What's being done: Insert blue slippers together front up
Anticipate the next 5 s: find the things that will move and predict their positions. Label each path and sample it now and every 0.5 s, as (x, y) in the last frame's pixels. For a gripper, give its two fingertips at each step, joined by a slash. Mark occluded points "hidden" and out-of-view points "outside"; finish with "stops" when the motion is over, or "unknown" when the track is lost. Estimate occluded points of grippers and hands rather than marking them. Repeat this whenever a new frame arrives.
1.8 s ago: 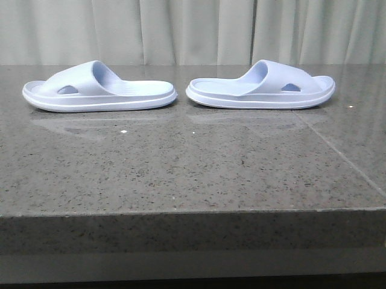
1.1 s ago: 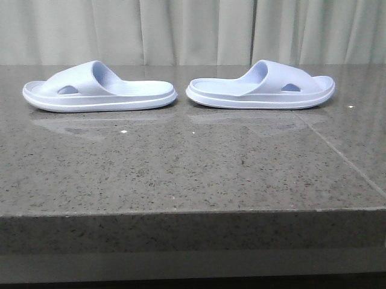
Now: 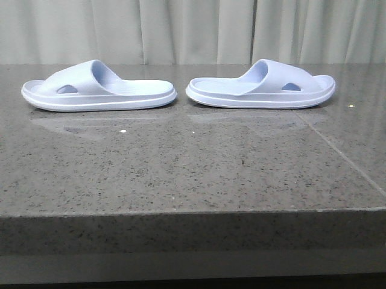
left gripper: outside outside outside outside outside outside outside (48, 66)/(0, 90) (49, 71)/(3, 96) (45, 80)/(12, 100) (45, 83)/(25, 98)

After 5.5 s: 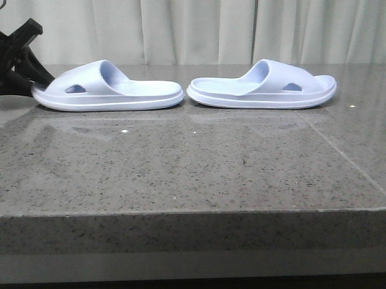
light blue slipper: (107, 89) (111, 90) (96, 71) (97, 68) stops
light blue slipper: (262, 87) (262, 87) (262, 87) (262, 87) (262, 87) (262, 87) (262, 87) (262, 87) (262, 87) (257, 87) (266, 73)
left gripper: (53, 83)/(40, 95) (55, 78)/(41, 87) (36, 62)/(25, 74) (38, 60)/(26, 71) (39, 58)/(28, 69) stops
right gripper: outside outside outside outside outside outside outside (329, 76)/(356, 88) (311, 77)/(334, 94) (310, 81)/(324, 91) (322, 68)/(334, 78)

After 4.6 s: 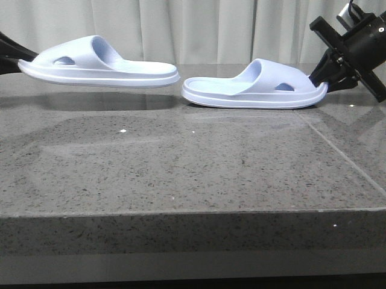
light blue slipper: (98, 66) (98, 66) (98, 66) (110, 63) (133, 58) (142, 73) (146, 75) (149, 76) (157, 84) (159, 90) (159, 92)
light blue slipper: (256, 87) (269, 69) (277, 50) (239, 43) (213, 47) (193, 61) (184, 64) (182, 64) (195, 67) (199, 71) (200, 72)
left gripper: (39, 57)/(28, 69) (39, 57)/(28, 69) (39, 57)/(28, 69) (52, 55)/(40, 66) (77, 45)/(65, 57) (92, 46)/(78, 56) (99, 48)/(83, 56) (102, 51)/(85, 58) (110, 47)/(88, 71) (89, 47)/(74, 76) (55, 53)/(46, 71)
right gripper: (310, 82)/(323, 90) (325, 65)/(337, 74) (335, 47)/(346, 59) (300, 42)/(309, 55) (270, 48)/(281, 60) (251, 60)/(262, 72) (242, 61)/(253, 71) (240, 60)/(251, 71) (245, 53)/(256, 75) (259, 54)/(266, 78) (292, 58)/(301, 72)

